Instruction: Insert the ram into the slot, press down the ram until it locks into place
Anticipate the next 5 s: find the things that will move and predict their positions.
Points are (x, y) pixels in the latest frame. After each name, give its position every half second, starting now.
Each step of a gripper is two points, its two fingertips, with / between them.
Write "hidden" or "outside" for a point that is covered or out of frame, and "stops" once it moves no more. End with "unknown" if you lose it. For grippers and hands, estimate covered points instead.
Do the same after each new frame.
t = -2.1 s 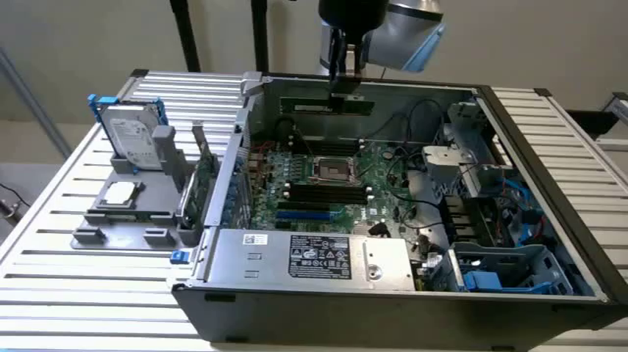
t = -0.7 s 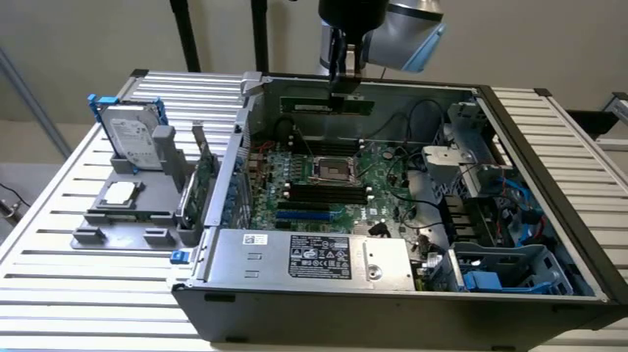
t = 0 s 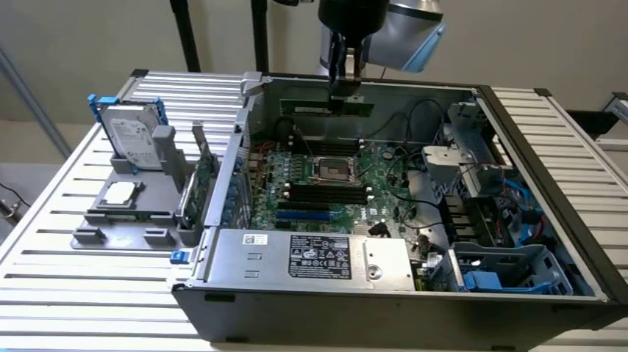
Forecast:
green RAM stick: (327, 109) (327, 113) (327, 118) (326, 123) (326, 129) (327, 133) (328, 137) (330, 141) (332, 145) (332, 150) (332, 155)
gripper: (335, 104)/(335, 106) (334, 110)/(334, 111) (333, 115)/(334, 116) (333, 119)/(333, 121) (332, 124)/(333, 125) (333, 129)/(333, 130) (335, 133)/(335, 134) (337, 137)/(337, 138) (338, 141)/(338, 142) (337, 147)/(337, 148) (337, 151)/(337, 152)

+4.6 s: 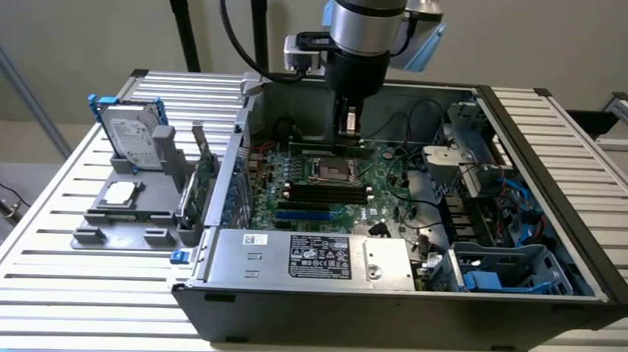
green RAM stick: (332, 152) (332, 156) (333, 159) (334, 162) (333, 165) (333, 170) (332, 174) (332, 178) (331, 181) stops
gripper: (337, 148)/(337, 149) (337, 152)/(337, 153) (338, 155)/(338, 156) (339, 158)/(339, 159) (338, 162)/(338, 163) (338, 166)/(338, 167) (337, 170)/(337, 171) (337, 173)/(337, 174) (336, 175)/(336, 177) stops

